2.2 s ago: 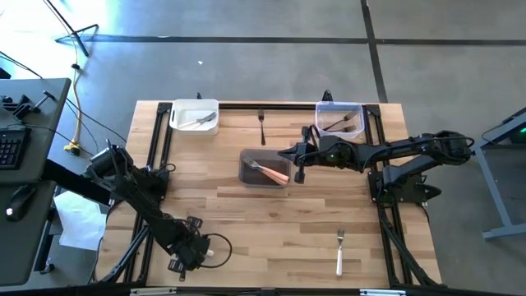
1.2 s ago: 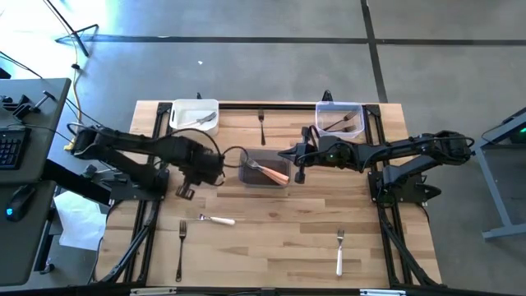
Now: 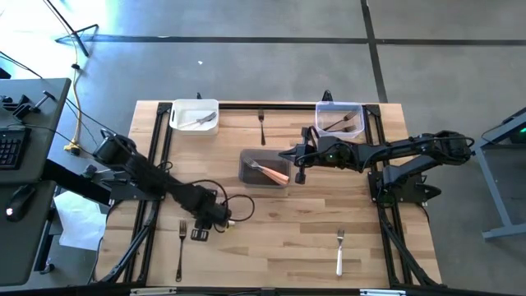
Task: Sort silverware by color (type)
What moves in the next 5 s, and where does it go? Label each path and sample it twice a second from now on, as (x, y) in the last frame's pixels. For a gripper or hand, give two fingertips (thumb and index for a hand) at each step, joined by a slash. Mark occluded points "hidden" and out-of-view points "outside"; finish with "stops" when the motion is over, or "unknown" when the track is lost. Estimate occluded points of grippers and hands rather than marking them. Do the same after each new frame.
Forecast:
hand on the left: outside outside outside outside (145, 294)/(141, 288) (146, 290)/(144, 283) (148, 283)/(149, 274) (150, 277)/(154, 266) (152, 272)/(157, 261) (155, 273)/(158, 261) (155, 291)/(156, 283)
robot's left gripper: (209, 218)/(208, 224) (209, 217)/(209, 220) (206, 208)/(206, 209) (198, 163)/(197, 163) (190, 116)/(190, 116) (187, 113)/(187, 113) (195, 102)/(195, 102) (189, 111)/(189, 111) (189, 118)/(189, 118) (191, 114)/(191, 114) (203, 105)/(204, 108)
robot's right gripper: (279, 154)/(279, 154) (279, 154)/(279, 154) (279, 154)/(279, 154) (279, 155)/(279, 155) (279, 154)/(279, 154) (278, 153)/(278, 153) (277, 150)/(277, 150) (278, 149)/(278, 149) (278, 149)/(278, 149) (278, 145)/(278, 145) (281, 135)/(281, 135)

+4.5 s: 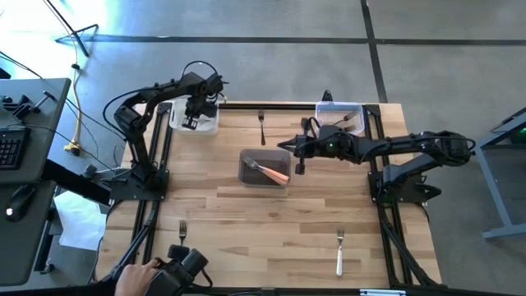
dark metal fork: (262, 127) (262, 127) (262, 127) (262, 127) (262, 127) (262, 127) (262, 127) (262, 127) (263, 126) (266, 122) (276, 132)
hand on the left: (155, 273)/(158, 261) (155, 291)/(156, 283) outside outside outside outside outside outside outside outside outside
hand on the right: outside outside outside outside outside outside (288, 294)/(294, 287) (291, 270)/(298, 259) (289, 257)/(296, 244) (293, 259)/(299, 247) (299, 263)/(307, 251)
robot's left gripper: (191, 114)/(191, 114) (203, 105)/(204, 108) (226, 115)/(226, 115) (218, 114)/(218, 114) (216, 113)/(216, 113) (215, 112)/(215, 112) (215, 112)/(215, 112) (217, 114)/(217, 114) stops
robot's right gripper: (278, 145)/(278, 145) (281, 135)/(281, 135) (273, 119)/(273, 119) (258, 116)/(259, 116) (261, 121)/(267, 120) (261, 127)/(267, 126) (258, 120)/(258, 120) (261, 106)/(261, 106) (260, 111)/(260, 111) (268, 116)/(268, 116) (282, 121)/(282, 121)

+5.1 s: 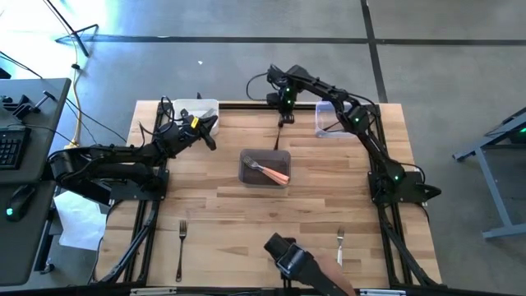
hand on the right: (300, 264)/(308, 252) (302, 280)/(309, 271) outside outside outside outside (300, 279)/(302, 269) (299, 279)/(301, 269) (310, 285)/(312, 275) (303, 283)/(305, 273) (303, 284)/(304, 275)
robot's right gripper: (281, 118)/(281, 118) (281, 122)/(282, 119) (276, 125)/(281, 123) (277, 130)/(281, 128) (280, 129)/(284, 127) (287, 124)/(290, 122) (285, 126)/(285, 122) (284, 124)/(282, 121) (292, 126)/(291, 122) (287, 126)/(285, 122) (286, 131)/(283, 128)

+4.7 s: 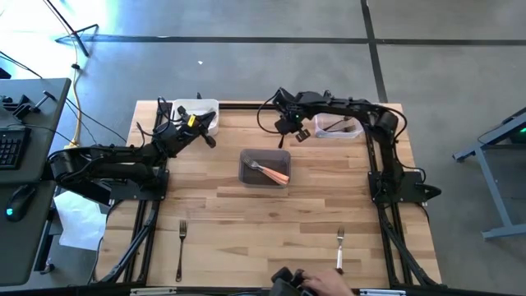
dark metal fork: (284, 132) (286, 133) (287, 134) (285, 132) (287, 119) (307, 113) (333, 115) (334, 118) (338, 127) stops
hand on the right: (302, 284)/(303, 274) (303, 285)/(305, 276) (305, 286)/(307, 278) (307, 287)/(307, 279) (317, 284)/(317, 276) (347, 284)/(348, 275) (378, 284)/(380, 275) (376, 281)/(377, 272) outside outside outside
robot's left gripper: (216, 112)/(216, 112) (216, 112)/(216, 112) (216, 113)/(216, 113) (216, 113)/(216, 113) (216, 113)/(216, 113) (216, 114)/(216, 114) (216, 114)/(216, 114) (216, 113)/(216, 113) (218, 114)/(218, 114) (220, 110)/(220, 110) (223, 104)/(223, 104)
robot's right gripper: (287, 129)/(285, 125) (286, 130)/(284, 127) (289, 134)/(288, 133) (291, 135)/(291, 135) (285, 121)/(285, 121) (316, 106)/(316, 106) (341, 113)/(341, 113) (338, 119)/(338, 119) (338, 113)/(340, 108) (311, 143)/(312, 142) (319, 205)/(320, 205)

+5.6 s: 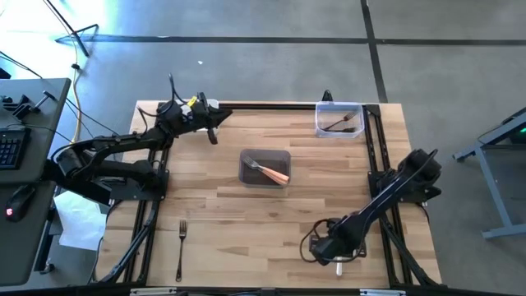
white-handled fork: (339, 252) (339, 252) (330, 240) (320, 229) hidden hidden hidden hidden hidden hidden (224, 159)
robot's left gripper: (233, 111)/(233, 111) (233, 113)/(233, 113) (233, 114)/(233, 114) (229, 120)/(229, 120) (214, 123)/(214, 123) (209, 122)/(209, 122) (202, 113)/(202, 113) (202, 114)/(202, 114) (202, 115)/(202, 115) (203, 117)/(203, 117) (208, 127)/(208, 127)
robot's right gripper: (329, 254)/(339, 255) (339, 245)/(347, 246) (338, 245)/(339, 245) (322, 230)/(322, 230) (292, 186)/(292, 185) (251, 119)/(251, 119) (223, 122)/(223, 122) (217, 143)/(217, 143) (219, 149)/(220, 148) (220, 138)/(222, 136) (253, 115)/(253, 115)

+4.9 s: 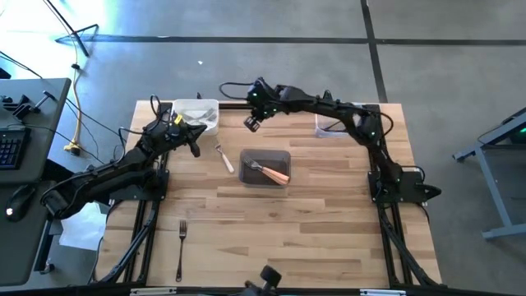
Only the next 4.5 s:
white-handled fork: (224, 159) (224, 159) (224, 159) (224, 159) (224, 159) (224, 159) (224, 157) (220, 146) (211, 127) (202, 116)
robot's left gripper: (207, 126)/(207, 126) (215, 124)/(215, 124) (219, 131)/(219, 131) (221, 147)/(220, 149) (225, 148)/(219, 155) (222, 152)/(219, 157) (221, 155)/(220, 156) (216, 151)/(216, 151) (202, 127)/(202, 127) (188, 113)/(188, 113)
robot's right gripper: (252, 115)/(252, 115) (274, 113)/(274, 113) (294, 116)/(294, 116) (289, 125)/(289, 125) stops

